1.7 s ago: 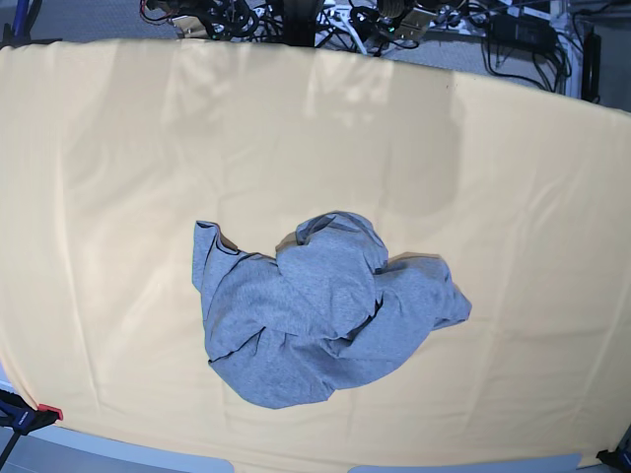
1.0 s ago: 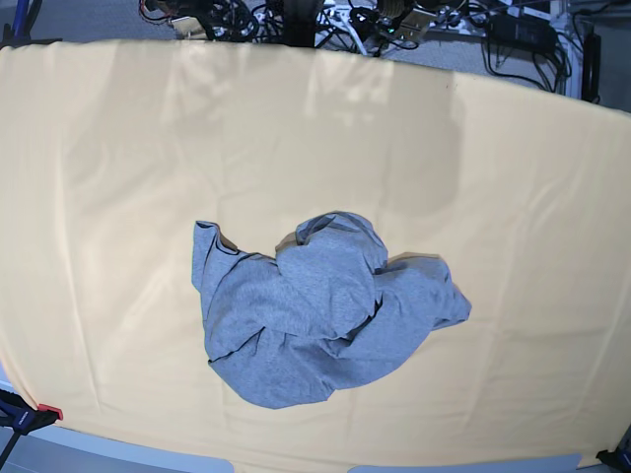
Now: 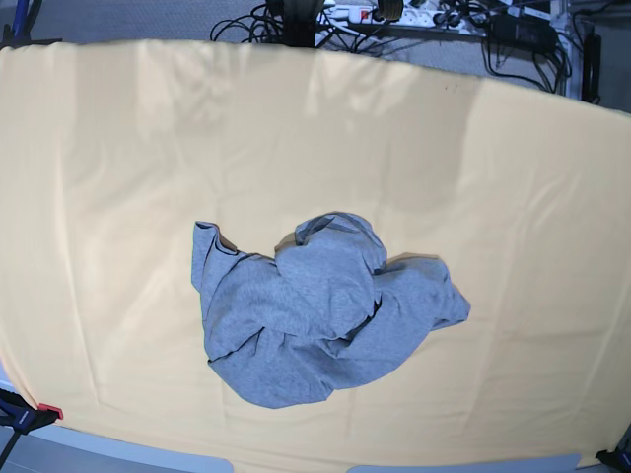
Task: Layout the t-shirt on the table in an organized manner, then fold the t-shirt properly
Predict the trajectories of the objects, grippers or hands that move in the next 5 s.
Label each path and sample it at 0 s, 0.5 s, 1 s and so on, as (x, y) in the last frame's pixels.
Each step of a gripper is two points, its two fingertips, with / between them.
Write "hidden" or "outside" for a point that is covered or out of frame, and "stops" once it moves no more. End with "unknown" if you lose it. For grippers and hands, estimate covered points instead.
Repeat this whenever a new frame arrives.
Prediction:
grey t-shirt: (317, 310) (317, 310) (317, 310) (317, 310) (317, 310) (317, 310) (317, 310) (317, 310) (308, 303) (287, 283) (284, 279)
robot's left gripper: outside outside outside (480, 76)/(479, 76) (495, 170)/(495, 170) (509, 185)/(509, 184) (509, 177)/(509, 177) (509, 177)/(509, 177) (515, 180)/(514, 180) (505, 174)/(504, 174) (466, 212)/(439, 186)
robot's right gripper: outside outside outside (96, 52)/(95, 53) (124, 170)/(122, 171) (192, 229)/(174, 239) (237, 244)/(211, 260) (223, 250)/(220, 251) (189, 215)/(186, 217) (106, 149)/(103, 150) (100, 152)/(97, 154)

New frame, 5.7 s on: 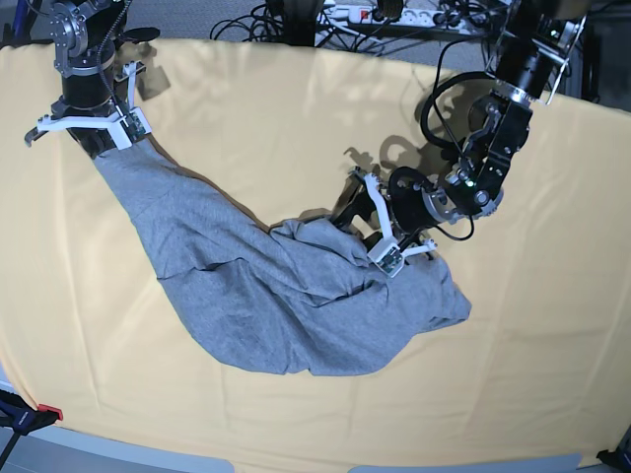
grey t-shirt: (285, 280) (291, 260) (298, 239) (304, 206) (302, 177) (305, 182) (304, 179) stops
robot's left gripper: (365, 251)/(341, 228) (370, 206)/(368, 204) (483, 194)/(483, 192) (516, 159)/(515, 156) (510, 103)/(509, 100) (503, 137)/(499, 123) (485, 152)/(475, 118) (519, 265)/(495, 240) (495, 267)/(473, 265) (428, 307)/(426, 307) (431, 287)/(430, 287)
robot's right gripper: (99, 154)/(96, 156) (101, 156)/(98, 158) (86, 140)/(84, 142) (78, 79)/(76, 81) (84, 35)/(82, 37) (98, 78)/(96, 80) (67, 111)/(42, 126) (87, 158)/(60, 172) (87, 158)/(60, 171) (110, 163)/(82, 178) (166, 258)/(137, 270)

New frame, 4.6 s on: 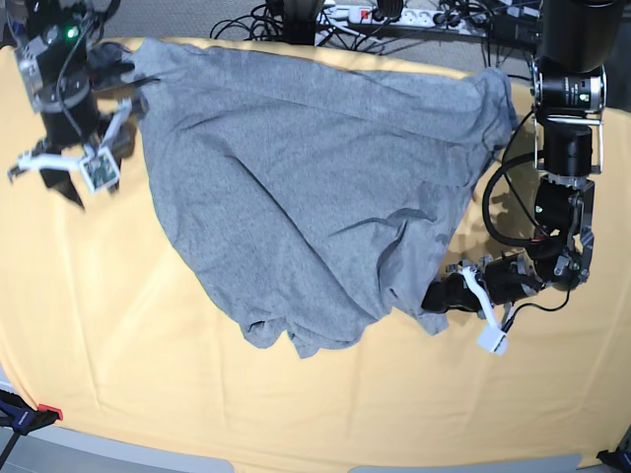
grey t-shirt: (302, 177) (302, 177) (302, 177) (301, 178) (300, 180) (299, 181) (294, 188) (292, 194) stops
robot's left gripper: (430, 306)/(429, 306) (431, 286)/(430, 286) (430, 285)/(430, 284) (430, 285)/(429, 284) (429, 285)/(429, 285) (430, 285)/(429, 285) (435, 294)/(435, 293) (464, 342)/(463, 342) (471, 276)/(470, 275) (463, 268)/(463, 268) (463, 269)/(463, 269)
robot's right gripper: (118, 187)/(89, 202) (173, 276)/(144, 287) (212, 298)/(193, 299) (221, 309)/(207, 308) (237, 298)/(222, 298) (217, 311)/(215, 311) (141, 310)/(139, 311) (110, 288)/(108, 288) (156, 250)/(136, 261) (148, 284)/(121, 294) (164, 271)/(148, 278)

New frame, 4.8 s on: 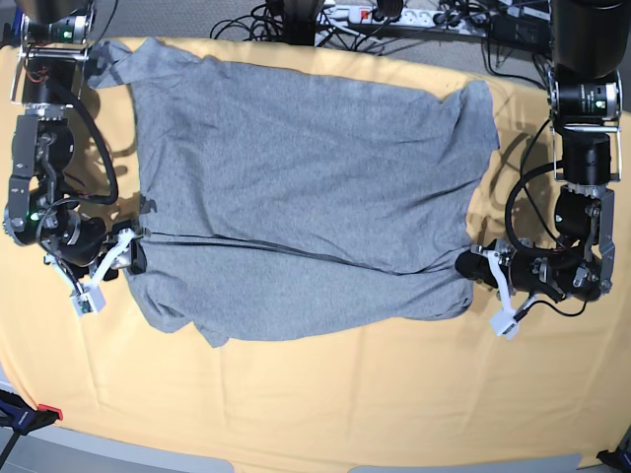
grey t-shirt: (296, 197) (296, 197) (293, 184) (293, 174) (293, 166) (293, 163) (293, 163) (293, 163) (293, 163) (286, 171) (284, 175)
robot's left gripper: (464, 269)/(463, 268) (453, 269)/(453, 268) (490, 282)/(490, 281) (492, 249)/(492, 249) (505, 213)/(505, 212) (504, 204)/(488, 184) (508, 227)/(492, 206) (508, 227)/(491, 206) (514, 235)/(497, 213) (513, 277)/(488, 258) (535, 276)/(507, 262)
robot's right gripper: (149, 274)/(125, 281) (151, 270)/(149, 271) (134, 241)/(131, 244) (139, 192)/(136, 195) (134, 172)/(132, 175) (150, 158)/(131, 188) (158, 264)/(133, 292) (178, 289)/(157, 292) (179, 290)/(178, 290) (155, 332)/(153, 333) (131, 336)/(129, 338)

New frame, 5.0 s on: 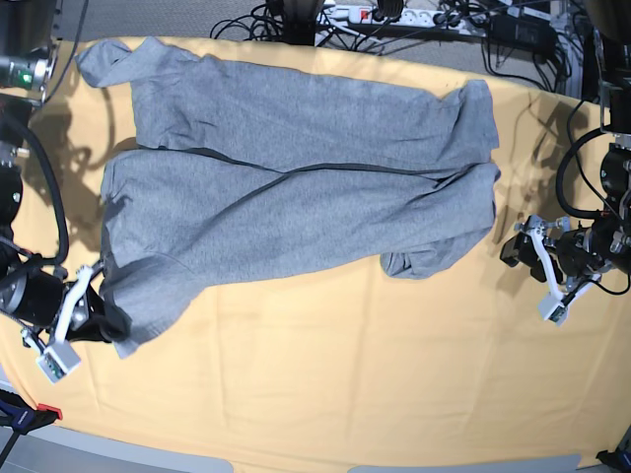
grey t-shirt: (284, 175) (290, 164) (297, 156) (296, 155) (295, 155) (294, 155) (294, 155) (296, 155) (300, 165) (303, 181) (299, 196)
robot's left gripper: (535, 276)/(507, 262) (537, 276)/(509, 261) (528, 281)/(500, 268) (525, 304)/(497, 291) (512, 285)/(487, 270) (498, 229)/(477, 208) (469, 223)/(456, 211) (471, 235)/(469, 233) (496, 271)/(494, 270) (538, 329)/(537, 327) (538, 345)/(536, 344)
robot's right gripper: (131, 336)/(129, 338) (91, 268)/(89, 270) (109, 188)/(107, 190) (112, 166)/(110, 168) (110, 139)/(109, 141) (109, 139)/(107, 141) (109, 139)/(107, 142) (109, 139)/(107, 142) (108, 141)/(106, 143) (88, 219)/(86, 221) (74, 299)/(72, 301)

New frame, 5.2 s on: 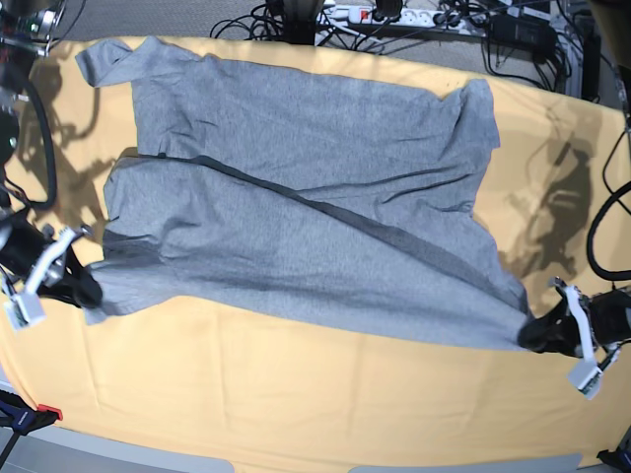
grey t-shirt: (300, 198) (298, 189) (312, 217) (314, 226) stops
robot's left gripper: (528, 346)/(526, 344) (485, 326)/(483, 325) (535, 414)/(533, 414) (512, 409)/(509, 408) (551, 391)/(511, 391) (529, 362)/(503, 351) (521, 313)/(496, 301) (519, 315)/(495, 303) stops
robot's right gripper: (103, 306)/(101, 307) (148, 316)/(146, 318) (164, 399)/(162, 400) (176, 410)/(172, 412) (159, 415)/(124, 423) (151, 347)/(127, 356) (90, 260)/(78, 260) (135, 183)/(125, 181) (176, 179)/(166, 181) (194, 179)/(180, 191) (170, 181)/(168, 183)

